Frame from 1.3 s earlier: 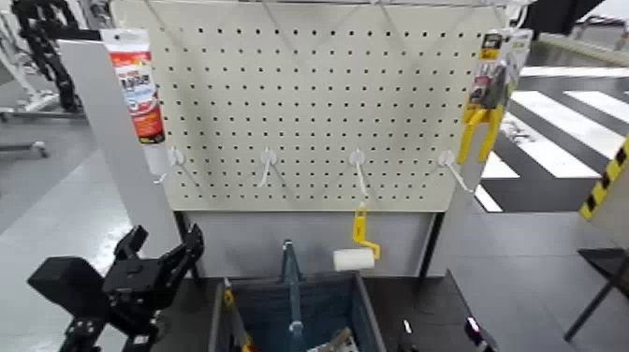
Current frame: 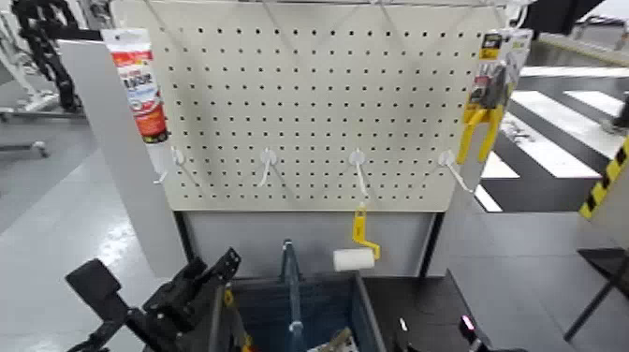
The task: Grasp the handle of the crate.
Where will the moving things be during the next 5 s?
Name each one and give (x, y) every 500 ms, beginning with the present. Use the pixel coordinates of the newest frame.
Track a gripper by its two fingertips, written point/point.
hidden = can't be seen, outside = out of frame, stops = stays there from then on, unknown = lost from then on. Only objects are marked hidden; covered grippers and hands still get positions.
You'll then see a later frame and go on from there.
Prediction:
blue-gray crate with handle: (297, 317) (297, 317) (297, 317) (297, 317) (297, 317) (297, 317) (298, 317) (299, 317) (305, 318) (311, 320) (320, 323)
left black gripper: (199, 260)/(233, 251) (227, 277)/(250, 263) (249, 290)/(259, 269) (265, 298)/(268, 270) (274, 294)/(280, 265) (282, 291)/(292, 261) (290, 286)/(301, 263) (297, 282)/(307, 269) (302, 285)/(312, 273) (307, 287)/(316, 276) (316, 293)/(324, 282)

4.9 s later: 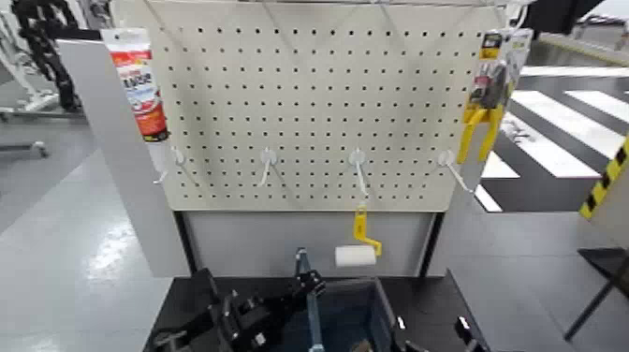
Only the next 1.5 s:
blue-gray crate with handle: (316, 322) (339, 334) (346, 339) (346, 339)
left black gripper: (312, 289)/(320, 278) (332, 313)/(341, 304) (339, 320)/(347, 311) (341, 321)/(349, 313)

